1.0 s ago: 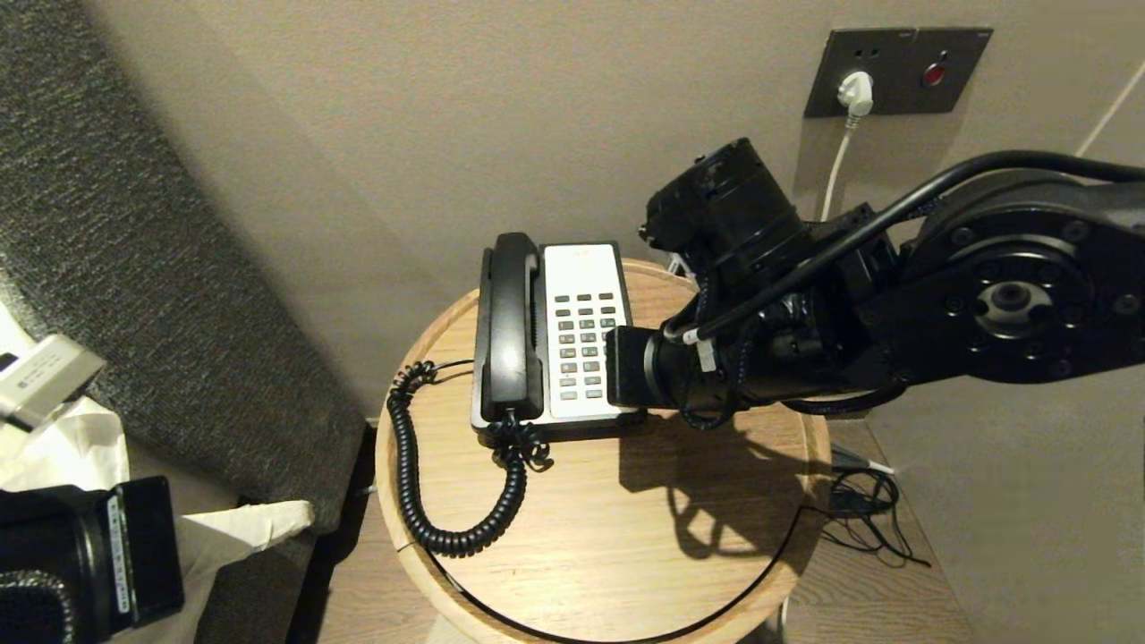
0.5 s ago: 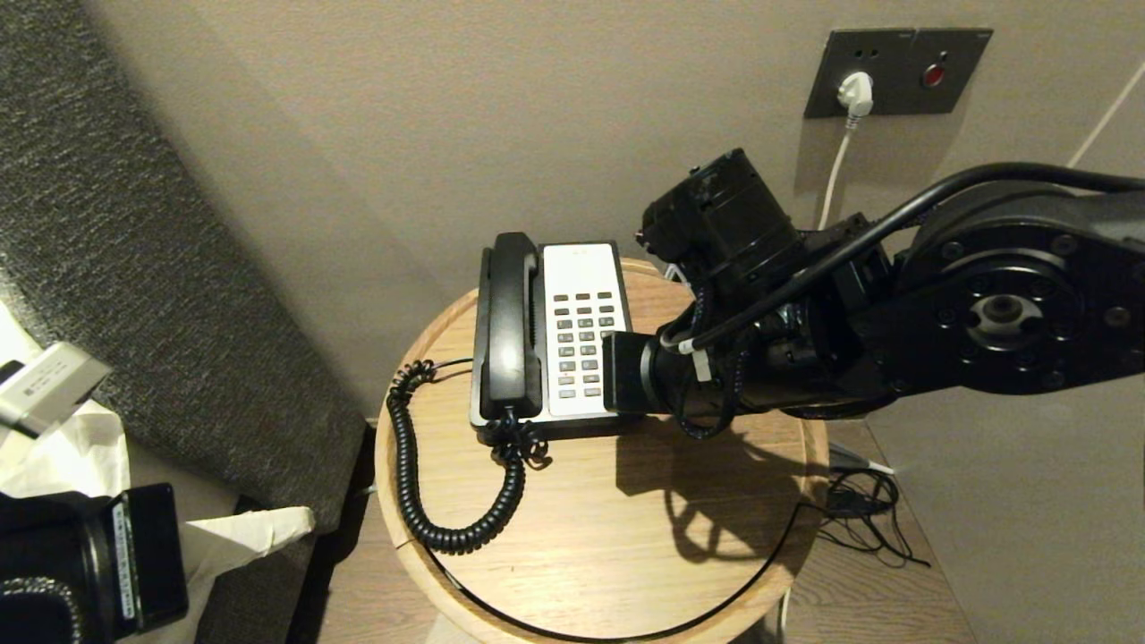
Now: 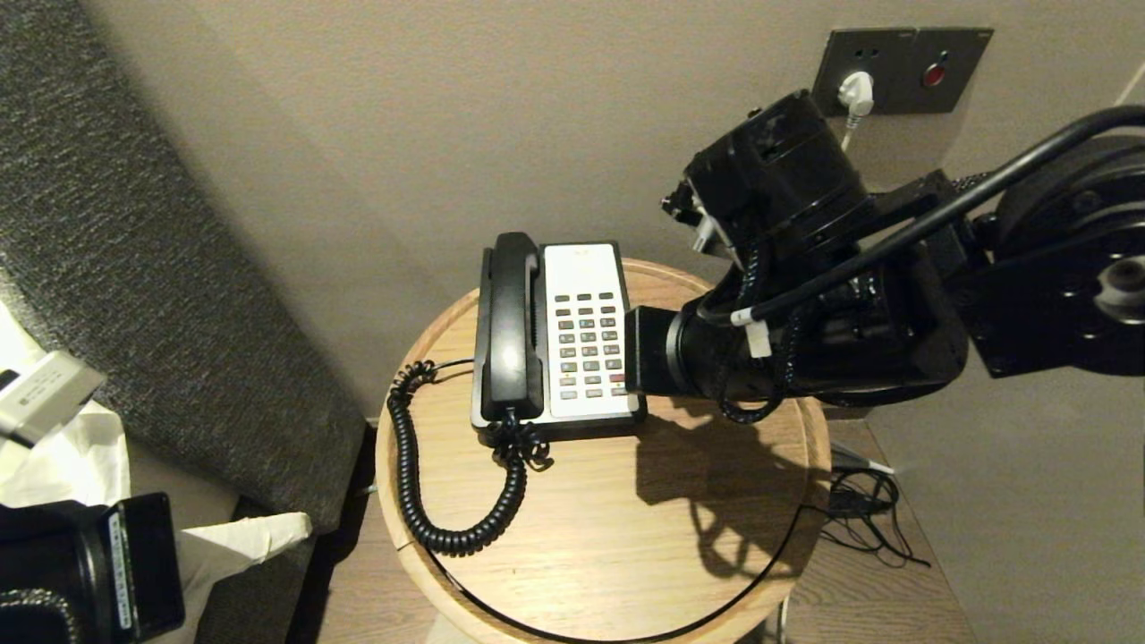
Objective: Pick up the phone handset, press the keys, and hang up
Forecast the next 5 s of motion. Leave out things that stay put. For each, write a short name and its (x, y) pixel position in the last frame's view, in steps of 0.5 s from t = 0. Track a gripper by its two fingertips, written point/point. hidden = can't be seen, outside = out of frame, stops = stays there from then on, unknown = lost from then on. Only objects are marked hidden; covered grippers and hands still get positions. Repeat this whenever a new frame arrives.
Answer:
robot's left gripper: (300, 520)/(303, 518) (273, 514)/(276, 512) (140, 494)/(144, 491) outside outside outside outside outside outside outside outside
robot's right gripper: (632, 371)/(634, 371) (717, 356)/(719, 356) (863, 360)/(866, 360) (1102, 424)/(1104, 424) outside outside outside outside outside outside outside

